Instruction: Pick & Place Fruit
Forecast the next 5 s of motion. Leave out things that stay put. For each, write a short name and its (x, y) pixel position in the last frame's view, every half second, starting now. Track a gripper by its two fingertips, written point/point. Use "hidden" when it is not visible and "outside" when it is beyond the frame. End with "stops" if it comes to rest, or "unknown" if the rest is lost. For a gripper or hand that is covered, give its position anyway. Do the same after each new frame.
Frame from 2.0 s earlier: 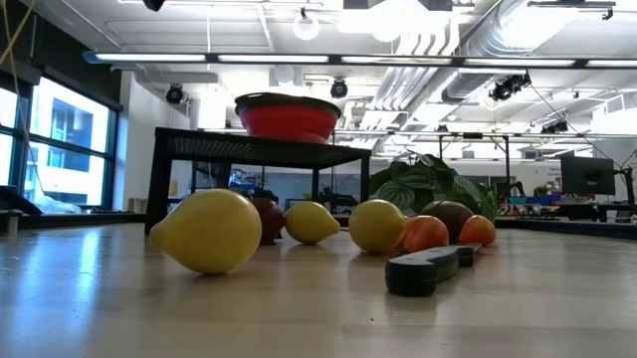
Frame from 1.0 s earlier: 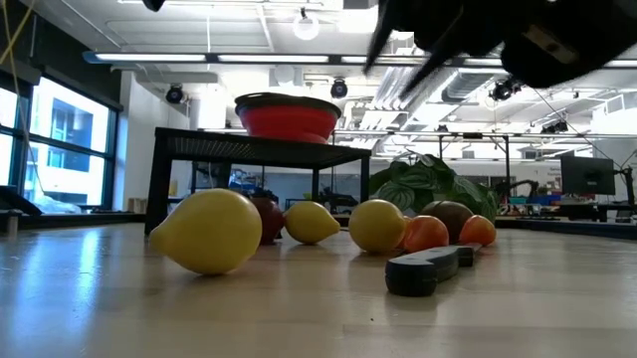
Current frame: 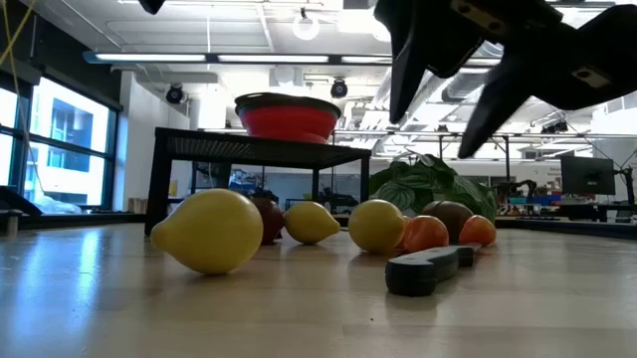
black-handled knife: (434, 266) (434, 266) (434, 266) (434, 266) (449, 269) (474, 272) (494, 273) (509, 273) (518, 273) stops
small red-orange fruit: (400, 233) (400, 233) (400, 233) (400, 233) (400, 233) (397, 232) (379, 231) (353, 230) (336, 229) (332, 228) (329, 228)
robot's right gripper: (404, 122)/(466, 152) (395, 155)/(459, 181) (414, 204)/(479, 225) (425, 224)/(487, 241) (440, 258)/(508, 273) (468, 266)/(541, 278) (486, 271)/(521, 277) (491, 272)/(516, 276) stops

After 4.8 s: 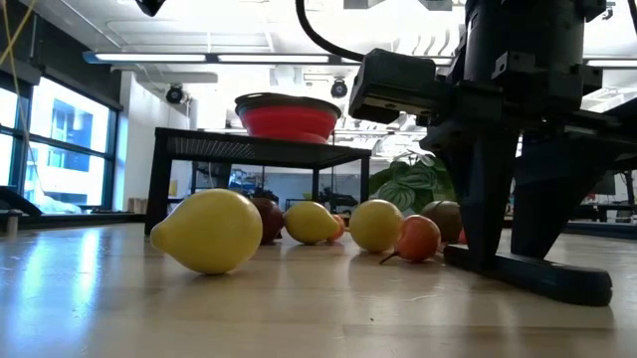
black-handled knife: (522, 273) (522, 273) (521, 273) (519, 273) (517, 273) (499, 235) (459, 143) (419, 50) (363, 31) (341, 17) (342, 5)
robot's right gripper: (487, 272)/(515, 276) (483, 271)/(512, 276) (469, 268)/(497, 274) (484, 272)/(514, 277) (481, 270)/(506, 275) (501, 252)/(524, 255) (472, 154)/(492, 159) (406, 55)/(419, 63) (340, 24)/(349, 33) outside/(351, 6) outside

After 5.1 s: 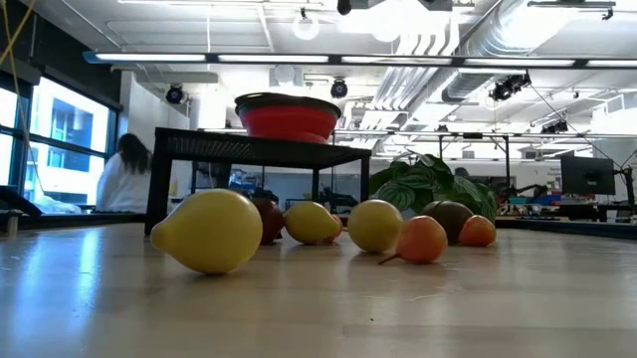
robot's right gripper: outside outside outside outside outside outside (341, 6)/(347, 8) (342, 4)/(349, 6) (342, 4)/(349, 6) (338, 2)/(347, 6) outside/(349, 8)

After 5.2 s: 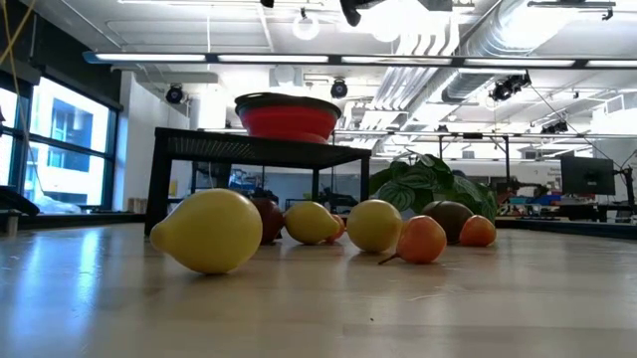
black-handled knife: (349, 10) (341, 13) (304, 19) (266, 24) (237, 35) (219, 53) (205, 72) (202, 100) (194, 113) (193, 123) (193, 124)
robot's left gripper: outside outside outside (250, 1)/(250, 1) (246, 11)/(246, 11) (230, 39)/(230, 39) (213, 69)/(213, 69) (219, 103)/(219, 103) (212, 124)/(212, 124) (209, 131)/(209, 131) (211, 131)/(211, 131)
robot's right gripper: outside/(352, 5) outside/(407, 4) (419, 13)/(438, 19) (417, 26)/(436, 30) (421, 38)/(428, 40) (424, 39)/(426, 40) (419, 36)/(421, 37) (418, 35)/(420, 35) (418, 35)/(420, 36) (414, 32)/(417, 33) (414, 31)/(416, 32)

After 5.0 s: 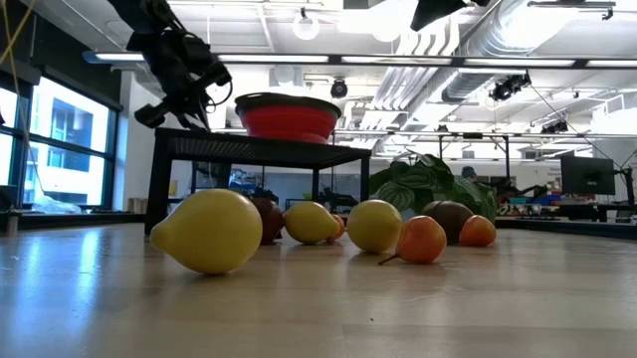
robot's left gripper: (211, 131)/(211, 131) (216, 142)/(216, 142) (212, 150)/(214, 149) (211, 153)/(218, 148) (219, 133)/(225, 129) (234, 92)/(236, 91) (250, 54)/(250, 54) (281, 13)/(281, 13) outside outside outside

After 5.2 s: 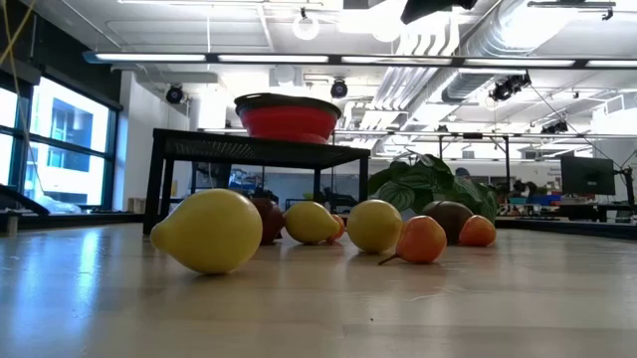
brown-green kiwi: hidden hidden hidden hidden hidden hidden (36, 215) (117, 217) (162, 219) (180, 221) (173, 221)
robot's left gripper: outside outside outside outside outside outside outside outside (116, 147)/(120, 145) (184, 166)/(205, 139) (180, 177)/(191, 162)
robot's right gripper: (403, 23)/(405, 25) (392, 11)/(394, 14) (390, 8)/(392, 11) (389, 6)/(390, 9) (388, 4)/(389, 7) stops

